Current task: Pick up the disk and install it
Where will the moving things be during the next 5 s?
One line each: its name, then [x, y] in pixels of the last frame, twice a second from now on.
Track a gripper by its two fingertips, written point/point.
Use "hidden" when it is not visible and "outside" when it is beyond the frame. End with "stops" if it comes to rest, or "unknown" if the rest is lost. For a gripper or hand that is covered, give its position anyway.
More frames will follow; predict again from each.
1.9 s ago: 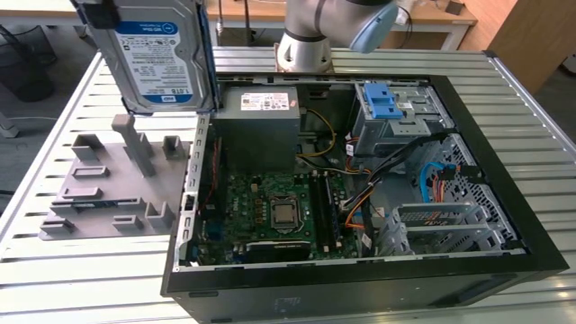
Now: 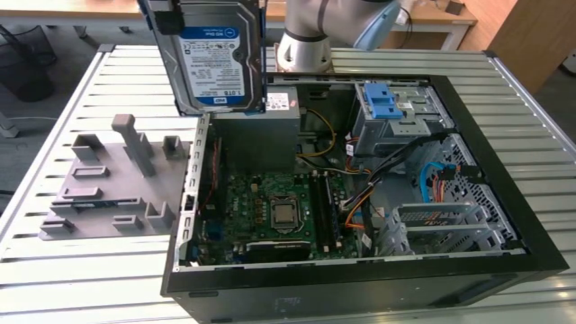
hard drive in blue caddy: [212, 53] [222, 55] [234, 57] [249, 57] [262, 58] [274, 58] [286, 58] [298, 58] [305, 59] [311, 60] [316, 61]
gripper: [178, 19]/[174, 33] [186, 21]/[182, 35] [202, 22]/[199, 36] [218, 22]/[216, 37] [231, 23]/[230, 37] [245, 23]/[245, 37] [258, 24]/[258, 38] [267, 25]/[268, 39] [273, 26]/[275, 40] [282, 27]/[284, 41] [288, 29]/[290, 43]

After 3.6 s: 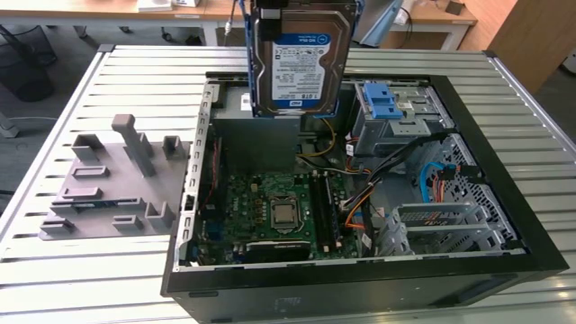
hard drive in blue caddy: [301, 59] [306, 59] [312, 60] [317, 61] [321, 61] [321, 62] [321, 62] [322, 64] [324, 73] [328, 81] [332, 88]
gripper: [269, 25]/[270, 39] [275, 26]/[276, 40] [284, 27]/[286, 41] [289, 29]/[291, 43] [290, 29]/[291, 43] [290, 29]/[291, 43] [290, 29]/[291, 43] [290, 32]/[292, 46] [291, 41]/[292, 56] [293, 49]/[295, 65] [296, 57]/[298, 73]

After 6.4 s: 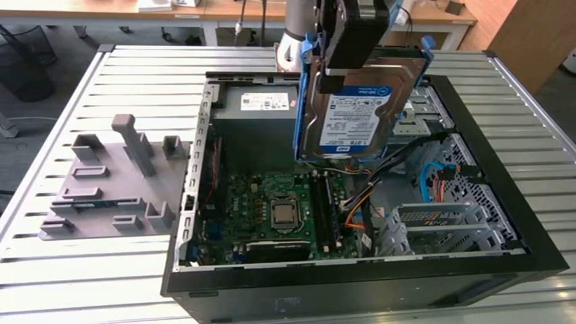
hard drive in blue caddy: [358, 105] [364, 116] [373, 124] [383, 131] [389, 140] [394, 150] [402, 152] [409, 154] [416, 156] [423, 157] [429, 159]
gripper: [324, 73]/[328, 90] [328, 83]/[332, 102] [332, 94]/[336, 114] [344, 97]/[350, 117] [350, 105]/[356, 126] [354, 116]/[360, 139] [359, 121]/[366, 144] [373, 124]/[380, 147] [383, 127]/[391, 149] [384, 128]/[391, 151] [386, 132]/[393, 155]

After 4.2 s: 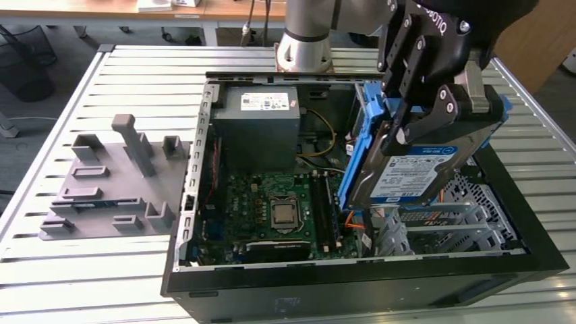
hard drive in blue caddy: [419, 157] [425, 158] [431, 159] [437, 161] [442, 162] [444, 163] [448, 164] [455, 165] [460, 166] [465, 167] [469, 167]
gripper: [384, 127]/[391, 150] [384, 130]/[392, 153] [389, 133]/[397, 156] [401, 134]/[410, 157] [409, 135]/[419, 158] [410, 136]/[419, 159] [415, 137]/[425, 160] [423, 138]/[433, 161] [429, 140]/[439, 162] [434, 141]/[444, 163] [437, 142]/[448, 164]

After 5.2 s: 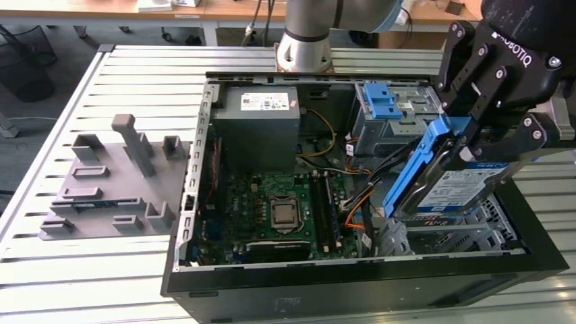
hard drive in blue caddy: [471, 167] [477, 167] [481, 168] [485, 168] [488, 168] [488, 170] [487, 172] [485, 175] [483, 177] [481, 180] [479, 182]
gripper: [439, 142]/[450, 164] [445, 142]/[456, 164] [451, 142]/[462, 164] [455, 143]/[467, 165] [459, 143]/[471, 165] [460, 144]/[472, 166] [460, 146]/[471, 168] [458, 149]/[470, 171] [457, 151]/[468, 173] [455, 153]/[466, 175] [453, 155]/[464, 177]

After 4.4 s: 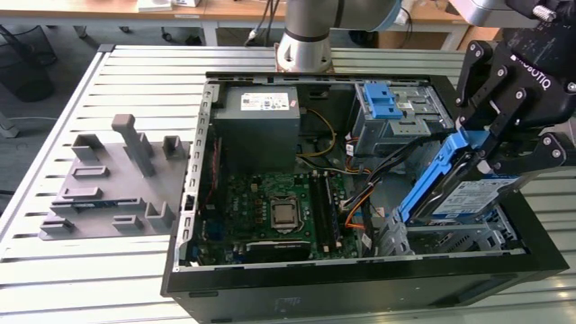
hard drive in blue caddy: [481, 179] [480, 181] [478, 184] [476, 186] [474, 189] [472, 191] [470, 193] [468, 195] [466, 196] [464, 199] [463, 200]
gripper: [455, 153]/[466, 174] [454, 155]/[464, 177] [452, 157]/[462, 179] [450, 160]/[461, 181] [449, 162]/[459, 183] [447, 164]/[457, 185] [446, 166]/[456, 187] [445, 167]/[454, 189] [443, 169]/[453, 190] stops

